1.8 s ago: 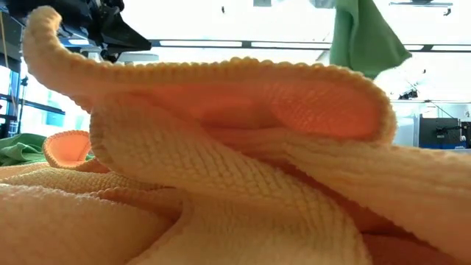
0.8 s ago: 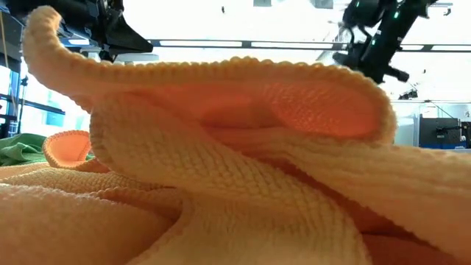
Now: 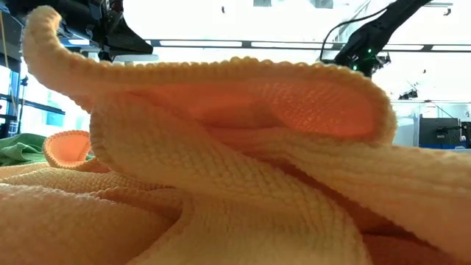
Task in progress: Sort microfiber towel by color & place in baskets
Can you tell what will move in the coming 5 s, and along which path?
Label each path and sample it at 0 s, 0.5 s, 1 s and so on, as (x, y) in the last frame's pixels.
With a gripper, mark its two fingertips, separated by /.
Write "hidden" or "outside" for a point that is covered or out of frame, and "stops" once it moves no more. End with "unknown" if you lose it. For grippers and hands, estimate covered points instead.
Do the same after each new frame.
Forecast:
robot's left gripper: (153, 51)/(153, 51) (153, 51)/(153, 51) (153, 51)/(153, 51) (153, 51)/(153, 51) (153, 51)/(153, 51) (152, 54)/(153, 45) (153, 56)/(153, 48) (191, 58)/(195, 52) (237, 110)/(242, 107) (226, 183)/(229, 186) (209, 117)/(209, 117)
robot's right gripper: (349, 148)/(349, 148) (344, 147)/(349, 148) (349, 103)/(360, 106) (328, 50)/(329, 51) (314, 41)/(314, 41) (320, 47)/(320, 47) (330, 58)/(330, 58) (347, 67)/(347, 67) (364, 70)/(364, 71) (372, 72)/(372, 72) (368, 73)/(368, 73)

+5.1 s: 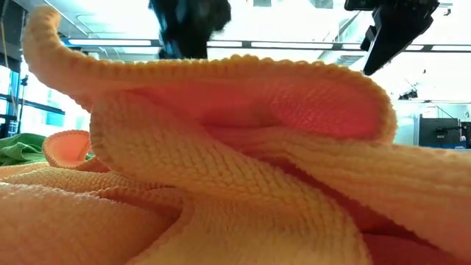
orange microfiber towel: hidden (149, 77) (153, 77) (118, 114) hidden hidden hidden hidden hidden hidden hidden
robot's left gripper: (204, 89)/(204, 89) (160, 35)/(160, 35) (149, 27)/(149, 27) (135, 71)/(135, 71) (144, 90)/(144, 90) (139, 103)/(139, 103) (136, 148)/(136, 148) (132, 158)/(136, 158) (129, 125)/(136, 124) (136, 87)/(142, 85) (144, 75)/(145, 74)
robot's right gripper: (366, 75)/(366, 75) (356, 113)/(356, 113) (323, 119)/(323, 119) (315, 121)/(315, 121) (312, 119)/(312, 119) stops

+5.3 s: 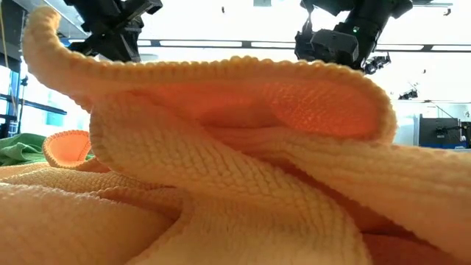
robot's left gripper: (141, 77)/(142, 77) (136, 68)/(136, 68) (131, 71)/(131, 71) (131, 71)/(131, 71) (133, 71)/(133, 71) (136, 71)/(138, 70) (137, 72)/(143, 69) (141, 77)/(143, 76) (131, 98)/(130, 98) (140, 96)/(138, 95) (143, 95)/(141, 94)
robot's right gripper: (312, 118)/(312, 118) (315, 118)/(315, 118) (326, 114)/(326, 114) (351, 117)/(351, 117) (360, 114)/(360, 114) (354, 106)/(354, 106) (341, 96)/(341, 96) (325, 68)/(325, 68) (411, 61)/(411, 61) (447, 62)/(447, 62) (449, 62)/(449, 62)

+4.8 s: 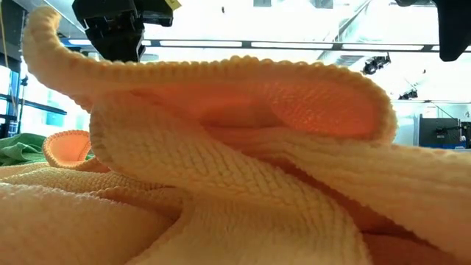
orange microfiber towel: (210, 112) (210, 112) (210, 112) (210, 112) (210, 102) (188, 63) (183, 59) (147, 64) (138, 88) hidden hidden
robot's left gripper: (142, 95)/(141, 94) (149, 91)/(146, 88) (178, 107)/(158, 105) (172, 169)/(154, 171) (192, 82)/(192, 81) outside outside outside (145, 30)/(145, 30) (135, 88)/(135, 88) (137, 121)/(138, 121)
robot's right gripper: (448, 62)/(448, 62) (443, 63)/(443, 63) (439, 63)/(439, 63) (427, 62)/(427, 62) (413, 61)/(413, 61) (378, 55)/(378, 55) (387, 134)/(387, 134) (361, 142)/(361, 142) (336, 141)/(336, 141) (333, 141)/(333, 141) (332, 141)/(332, 141)

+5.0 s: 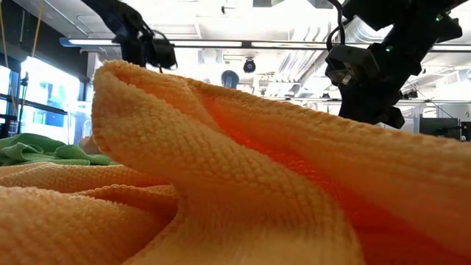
green microfiber towel: (44, 155) (44, 155) (44, 155) (44, 155) (44, 155) (44, 155) (45, 156) (45, 158) (97, 149) (158, 125) (208, 95)
robot's left gripper: (137, 121)/(138, 121) (129, 143)/(137, 146) (134, 123)/(143, 124) (133, 90)/(144, 89) (119, 85)/(130, 86) (130, 79)/(141, 76) (105, 100)/(116, 100) (47, 166)/(60, 169) (110, 145)/(111, 145) (176, 62)/(176, 62) (206, 48)/(206, 48)
robot's right gripper: (332, 141)/(332, 141) (333, 141)/(333, 141) (333, 141)/(333, 141) (333, 141)/(333, 141) (336, 142)/(336, 142) (336, 142)/(336, 142) (339, 143)/(339, 143) (339, 143)/(339, 143) (338, 142)/(338, 142) (316, 62)/(316, 62) outside

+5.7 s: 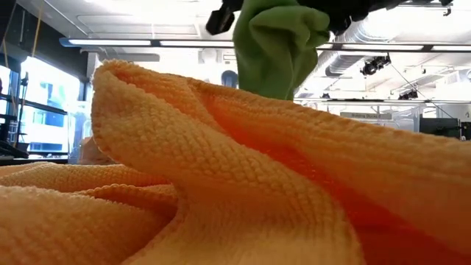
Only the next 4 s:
green microfiber towel: (277, 53) (277, 51) (282, 60) (303, 55) (332, 54) (349, 89) (355, 121) (355, 130) (353, 131)
robot's left gripper: (278, 20)/(278, 20) (289, 6)/(289, 6) (284, 18)/(287, 14) (242, 52)/(250, 46) (217, 85)/(222, 83) (190, 71)/(193, 67) (168, 56)/(169, 52) (152, 62)/(152, 57) (152, 62)/(152, 57)
robot's right gripper: (297, 4)/(293, 19) (295, 18)/(293, 29) (300, 41)/(299, 42) (317, 37)/(317, 37) (351, 19)/(351, 19) (353, 60)/(353, 60) (351, 109)/(352, 109) (348, 138)/(353, 139) (331, 123)/(348, 126)

